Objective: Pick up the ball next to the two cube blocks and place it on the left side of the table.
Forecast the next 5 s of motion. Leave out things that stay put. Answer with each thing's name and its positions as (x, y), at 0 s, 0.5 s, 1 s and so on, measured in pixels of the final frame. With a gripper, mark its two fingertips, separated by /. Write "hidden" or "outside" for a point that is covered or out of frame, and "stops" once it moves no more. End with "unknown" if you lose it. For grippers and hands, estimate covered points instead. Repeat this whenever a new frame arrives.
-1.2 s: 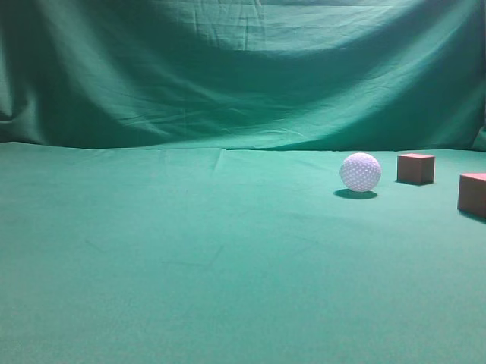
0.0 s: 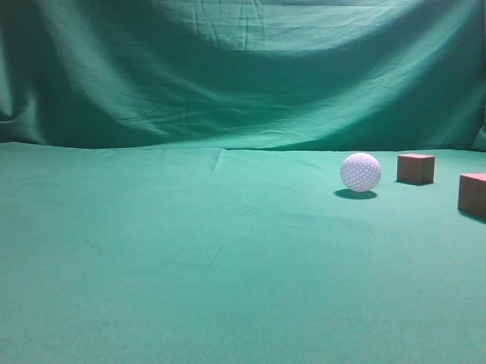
white dimpled ball: (361, 172) (361, 172) (361, 172) (361, 172) (361, 172) (354, 163) (196, 132) (9, 103) (0, 163) stops
robot's right gripper: outside outside outside (399, 51)/(419, 53) (332, 153)/(382, 152) (327, 172)/(351, 171) (140, 43)/(166, 55) outside outside (34, 26)/(53, 33) outside

